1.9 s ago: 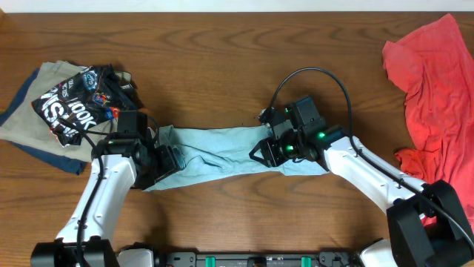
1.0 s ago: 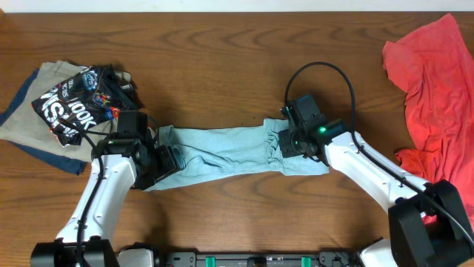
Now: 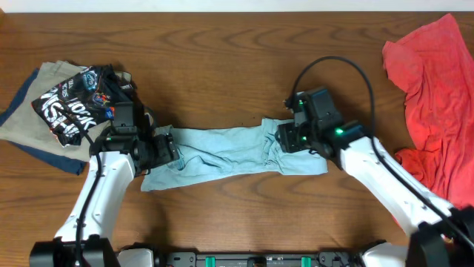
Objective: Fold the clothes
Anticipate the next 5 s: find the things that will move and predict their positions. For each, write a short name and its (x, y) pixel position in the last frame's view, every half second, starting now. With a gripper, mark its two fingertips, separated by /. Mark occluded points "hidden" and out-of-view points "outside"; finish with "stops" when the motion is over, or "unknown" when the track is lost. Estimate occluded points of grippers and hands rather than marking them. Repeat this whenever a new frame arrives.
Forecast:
light blue t-shirt: (236, 152) (229, 152) (222, 153) (220, 151) (238, 151) (239, 151) (238, 151) (240, 151) (246, 148) stops
robot's left gripper: (148, 158)/(174, 148) (152, 159)/(177, 151) (161, 160)/(162, 159) (163, 128)/(164, 128) (241, 134)/(242, 134) (250, 136)/(251, 136) (226, 122)/(227, 122) (244, 127)/(245, 127) (250, 134)/(270, 138) (167, 114)/(190, 106) (186, 137)/(208, 130)
robot's right gripper: (276, 136)/(293, 132) (283, 138)/(301, 134) (307, 139)/(327, 137) (339, 137)/(360, 139) (339, 138)/(360, 141) (337, 139)/(359, 142) (336, 140)/(358, 143) (336, 140)/(358, 143) (327, 138)/(349, 140) (272, 139)/(287, 132) (264, 161)/(264, 161)

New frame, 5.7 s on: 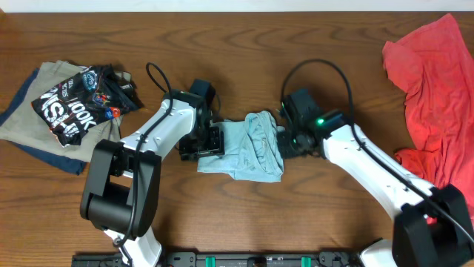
light blue t-shirt: (243, 148) (242, 149) (242, 149) (242, 149) (246, 152) (249, 154) stops
robot's left gripper: (200, 157)/(223, 154) (198, 163)/(220, 161) (198, 164)/(220, 161) (198, 164)/(220, 161) (198, 164)/(220, 161) (198, 164)/(220, 161) (198, 165)/(220, 161) (198, 165)/(220, 162) (198, 165)/(220, 162) (198, 165)/(220, 161) (198, 138)/(230, 136)
robot's right gripper: (281, 147)/(289, 145) (252, 155)/(259, 152) (263, 170)/(269, 169) (250, 162)/(261, 159) (254, 166)/(254, 166) (275, 181)/(277, 181) (258, 136)/(269, 132) (274, 139)/(274, 139) (308, 132)/(313, 132) (296, 129)/(302, 128) (312, 133)/(318, 134)

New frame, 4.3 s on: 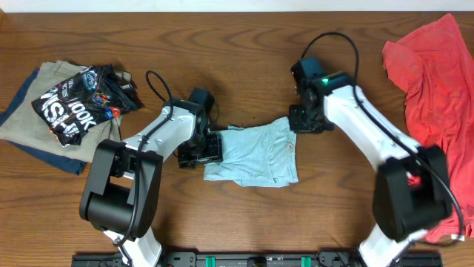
light blue t-shirt: (253, 154) (253, 154) (253, 154) (253, 154) (193, 132) (91, 92) (65, 91) (58, 99) (55, 102) stops
robot's left gripper: (198, 165)/(220, 161) (197, 152)/(225, 150) (206, 138)/(235, 136) (225, 144)/(226, 144) (167, 99)/(168, 99) (37, 85)/(39, 84) (3, 118)/(30, 88) (90, 86)/(120, 67) (157, 139)/(192, 132) (152, 170)/(188, 165) (138, 174)/(177, 174)
robot's right gripper: (297, 128)/(303, 128) (309, 134)/(315, 134) (313, 135)/(319, 135) (314, 135)/(320, 135) (321, 134)/(327, 134) (324, 133)/(330, 133) (324, 133)/(331, 133) (308, 122)/(333, 124) (308, 141)/(344, 145) (311, 142)/(346, 145) (323, 146)/(360, 145)

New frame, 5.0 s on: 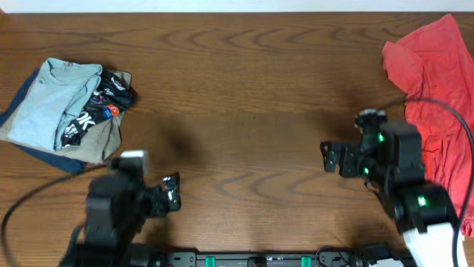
robot's left gripper: (138, 174)/(177, 174) (132, 181)/(172, 182) (132, 181)/(172, 182) (132, 181)/(172, 182) (132, 181)/(172, 182) (132, 181)/(172, 182) (132, 181)/(172, 182) (132, 181)/(172, 182) (131, 184)/(172, 185) (131, 183)/(169, 181) (127, 153)/(166, 151)
robot's right gripper: (323, 146)/(360, 145) (325, 165)/(362, 165) (325, 165)/(363, 165) (330, 157)/(368, 152) (335, 152)/(376, 144) stops

